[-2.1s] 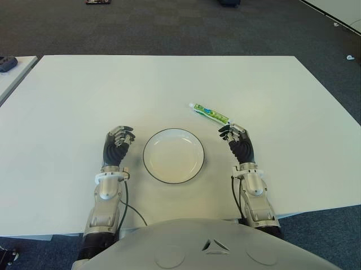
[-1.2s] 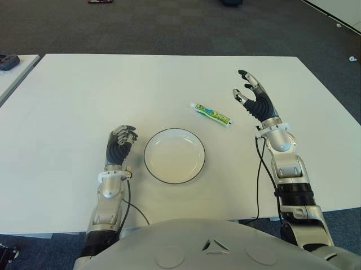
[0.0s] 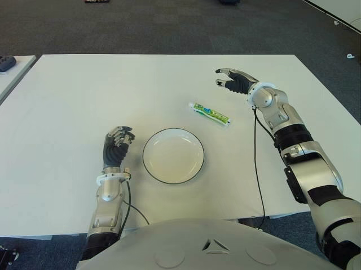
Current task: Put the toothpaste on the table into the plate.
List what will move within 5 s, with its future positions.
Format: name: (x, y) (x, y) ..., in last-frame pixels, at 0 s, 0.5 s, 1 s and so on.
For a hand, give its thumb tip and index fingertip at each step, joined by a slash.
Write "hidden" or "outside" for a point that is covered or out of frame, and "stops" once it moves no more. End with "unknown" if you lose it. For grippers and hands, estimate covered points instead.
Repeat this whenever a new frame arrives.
left robot hand: (127, 136)/(132, 129) (127, 137)/(131, 131) (126, 137)/(130, 131) (125, 138)/(130, 132) (125, 140)/(129, 134) (124, 141)/(128, 135) (123, 142)/(127, 136) (122, 142)/(126, 136) (120, 143)/(124, 137) stops
right robot hand: (217, 82)/(215, 71) (213, 91)/(213, 81) (211, 101)/(212, 92) (209, 111)/(210, 102) (206, 115)/(207, 105) (204, 118)/(206, 107) (199, 118)/(203, 107) (195, 118)/(198, 106) (193, 119)/(195, 106) (192, 119)/(191, 106) (192, 118)/(191, 109)

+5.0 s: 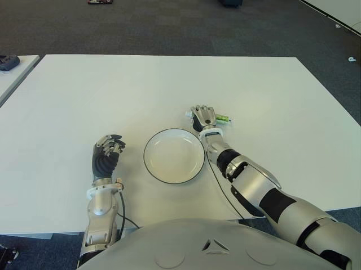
green toothpaste tube: (209, 117) (209, 118) (210, 119) (210, 110) (208, 101) (203, 103) (192, 118) (185, 139) (183, 153) stops
right robot hand: (192, 118)/(191, 109) (195, 117)/(193, 108) (196, 116)/(194, 108) (196, 105)/(195, 96) (194, 93)/(193, 84) (189, 96)/(185, 84) (178, 117)/(168, 105) (171, 143)/(159, 135) (169, 160)/(158, 153) (169, 161)/(158, 154) (169, 161)/(157, 147)

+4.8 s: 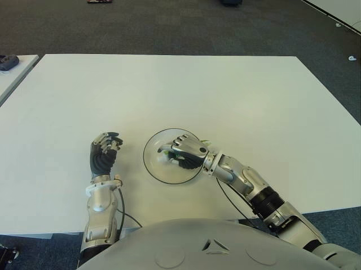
left robot hand: (115, 141)/(119, 134) (115, 140)/(119, 134) (115, 141)/(120, 134) (115, 140)/(119, 134) (115, 139)/(119, 133) (115, 138)/(119, 132) (116, 138)/(120, 132) (118, 136)/(123, 130) (121, 135)/(125, 128) stops
right robot hand: (170, 160)/(158, 151) (167, 163)/(155, 141) (166, 165)/(153, 134) (171, 158)/(159, 122) (185, 140)/(181, 97) (204, 111)/(205, 91) (224, 111)/(218, 104) (226, 120)/(219, 115) (225, 129)/(218, 126) (222, 133)/(216, 130) (221, 134)/(214, 132)

